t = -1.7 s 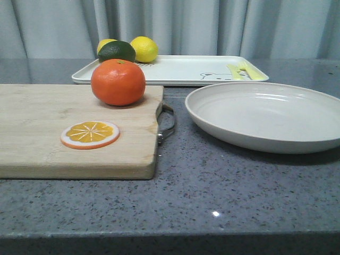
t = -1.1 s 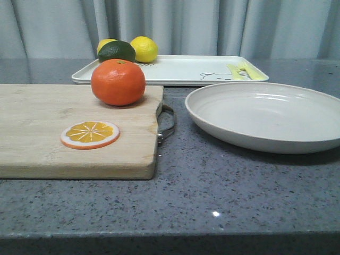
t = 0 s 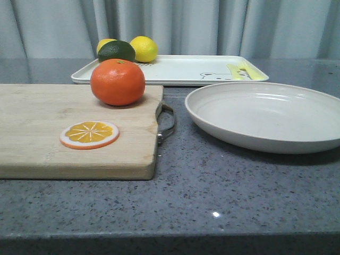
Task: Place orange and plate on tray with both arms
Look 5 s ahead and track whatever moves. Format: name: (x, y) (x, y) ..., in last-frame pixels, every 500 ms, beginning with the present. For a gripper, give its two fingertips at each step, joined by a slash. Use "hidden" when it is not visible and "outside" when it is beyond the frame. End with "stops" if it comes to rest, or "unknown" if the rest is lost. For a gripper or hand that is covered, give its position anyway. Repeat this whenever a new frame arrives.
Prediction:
whole orange: (118, 82) (118, 82) (118, 82) (118, 82) (118, 82) (118, 82) (118, 81) (118, 77) (149, 63) (222, 65) (276, 96)
robot's left gripper: outside outside outside outside outside (62, 28)/(97, 22) (102, 65)/(135, 61) (104, 77)/(136, 73) (124, 53)/(153, 44) (212, 65)/(249, 53) (255, 98)/(295, 90)

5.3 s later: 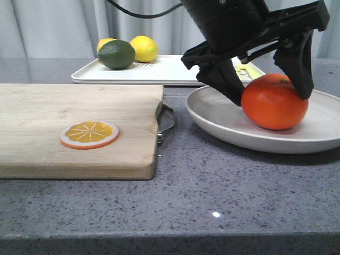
whole orange: (275, 101) (274, 101) (274, 101) (274, 101) (272, 102) (267, 103) (247, 68) (212, 32) (188, 46) (184, 55) (181, 58)
round white plate: (271, 117) (271, 117) (271, 117) (271, 117) (269, 118) (265, 120) (246, 83) (210, 43) (186, 54) (182, 62) (180, 66)
robot's left gripper: (251, 100)/(299, 92) (234, 67)/(279, 56) (225, 9)/(235, 5) outside outside outside outside outside outside outside outside
robot's right gripper: outside outside outside outside (333, 95)/outside (333, 107)/(335, 108) (319, 56)/(322, 56) (263, 31)/(265, 31) (228, 53)/(229, 54) (222, 58)/(229, 60) (238, 31)/(238, 31)

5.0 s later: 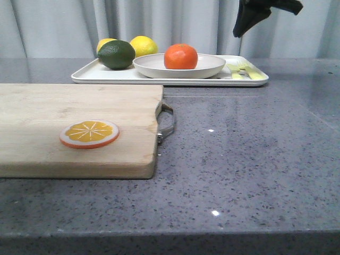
robot's right gripper: (238, 31)/(238, 31) outside outside outside outside stops

